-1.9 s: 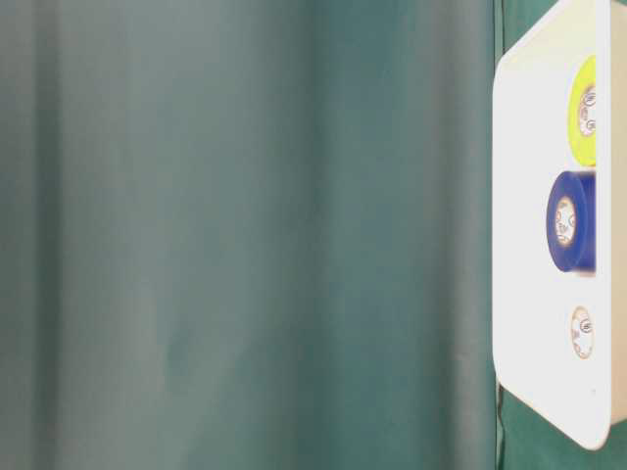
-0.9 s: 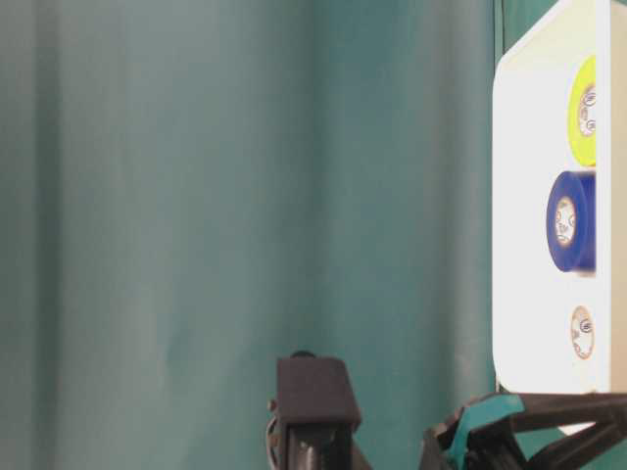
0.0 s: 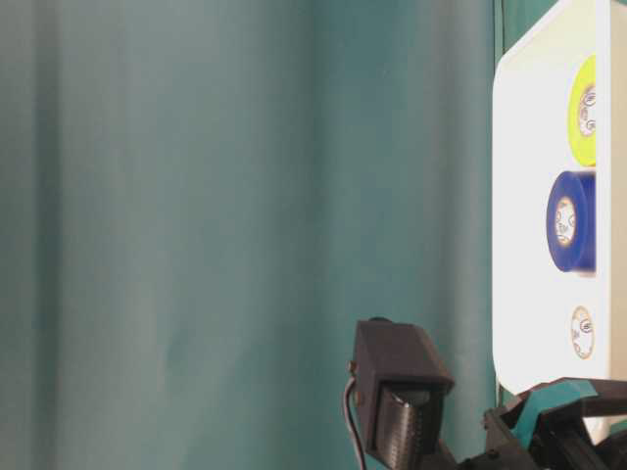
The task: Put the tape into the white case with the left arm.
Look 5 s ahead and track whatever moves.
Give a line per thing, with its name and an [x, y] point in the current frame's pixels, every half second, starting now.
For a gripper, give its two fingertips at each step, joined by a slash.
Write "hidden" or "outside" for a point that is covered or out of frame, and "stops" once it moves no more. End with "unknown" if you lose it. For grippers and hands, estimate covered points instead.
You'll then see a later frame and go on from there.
red tape roll: hidden hidden [584, 407] [527, 387] [487, 349] [491, 335] [517, 324] [553, 320] stops
robot's left gripper: outside outside [600, 434]/[625, 464] [530, 383]/[546, 395] [491, 341]/[501, 340] [497, 320]/[506, 316] [486, 320]/[516, 308] [474, 354]/[507, 346] [451, 447]/[485, 461] outside outside

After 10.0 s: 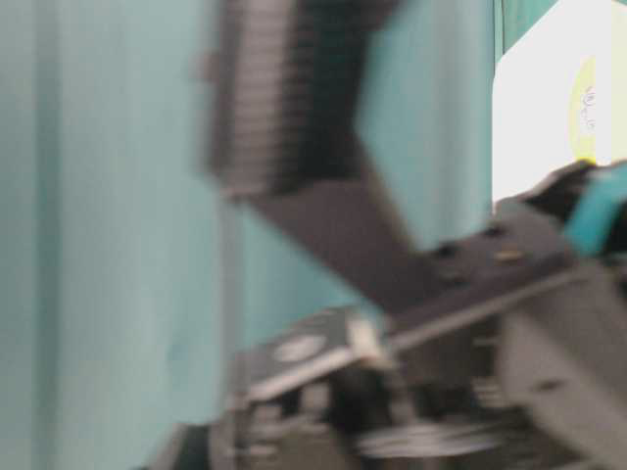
teal tape roll: hidden hidden [605, 219] [538, 221] [481, 222] [487, 228] [534, 230] stops
robot's left gripper: outside outside [566, 200]/[582, 202] [497, 210]/[508, 207] [458, 224]/[466, 219] [462, 231]/[475, 221] [457, 241]/[489, 219] [447, 262]/[482, 252] [465, 284]/[505, 292] [467, 317]/[509, 338] [480, 430]/outside

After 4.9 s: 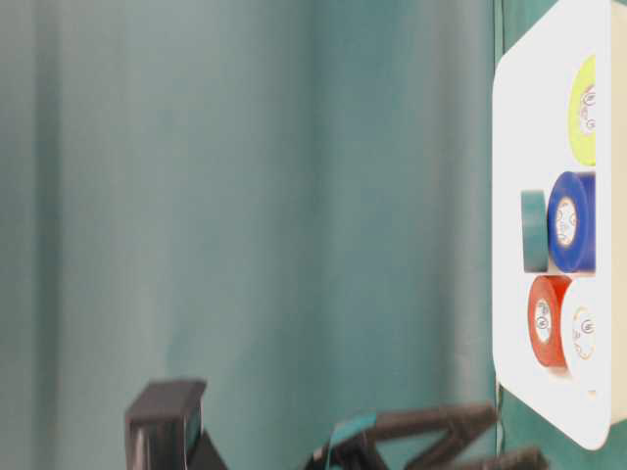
robot's left gripper: [480, 406]/[527, 458] outside outside outside outside outside outside outside outside outside outside

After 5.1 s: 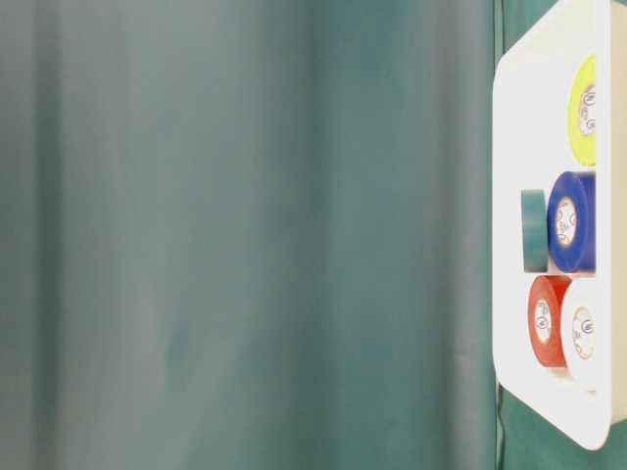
black tape roll: hidden [551, 414] [519, 332] [491, 235] [490, 196] [543, 150] [555, 141] stops
robot's left gripper: outside [547, 462]/outside [500, 317]/[508, 315] [474, 231]/[482, 225] [472, 196]/[480, 190] [463, 177]/[488, 155] [468, 183]/[494, 161] [440, 243]/[464, 232] [440, 348]/[463, 351] [440, 451]/outside outside

